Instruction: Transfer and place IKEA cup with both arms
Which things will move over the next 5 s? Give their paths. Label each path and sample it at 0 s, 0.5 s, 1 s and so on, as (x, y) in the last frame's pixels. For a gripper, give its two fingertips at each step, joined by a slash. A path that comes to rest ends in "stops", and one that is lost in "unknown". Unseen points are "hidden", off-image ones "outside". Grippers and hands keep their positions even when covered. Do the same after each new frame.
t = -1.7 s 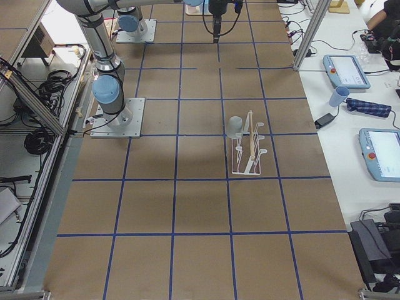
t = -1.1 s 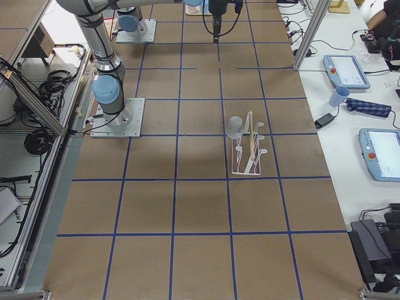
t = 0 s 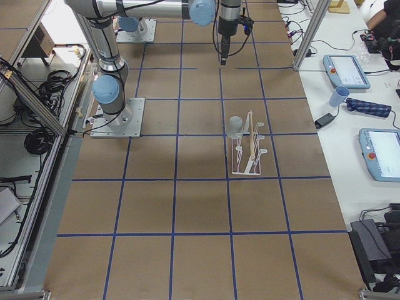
pale grey plastic cup: (234, 127) (234, 127) (234, 127) (234, 127) (234, 127) (234, 125) (233, 123) (232, 120) (225, 96) (217, 67) (209, 38)
robot's right gripper: (223, 51)/(222, 62) (232, 77)/(233, 86) (240, 96)/(244, 106) (235, 114)/(239, 125) (232, 118)/(236, 130) (234, 120)/(237, 130) (234, 122)/(237, 130) (233, 117)/(235, 125) (227, 98)/(229, 106) (218, 65)/(220, 76) (210, 27)/(210, 42)

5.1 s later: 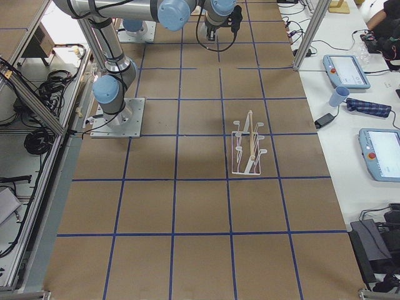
robot's right gripper: (210, 18)/(209, 34) outside/(208, 3) outside outside outside outside stops

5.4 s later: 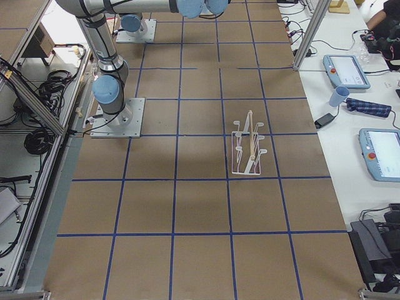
robot's left gripper: outside outside outside outside (208, 0)/outside outside outside outside outside outside outside
robot's right gripper: outside outside outside outside/(218, 12) (223, 28)/(220, 46) (217, 40)/(215, 52) (217, 36)/(215, 48) (220, 37)/(219, 49) stops

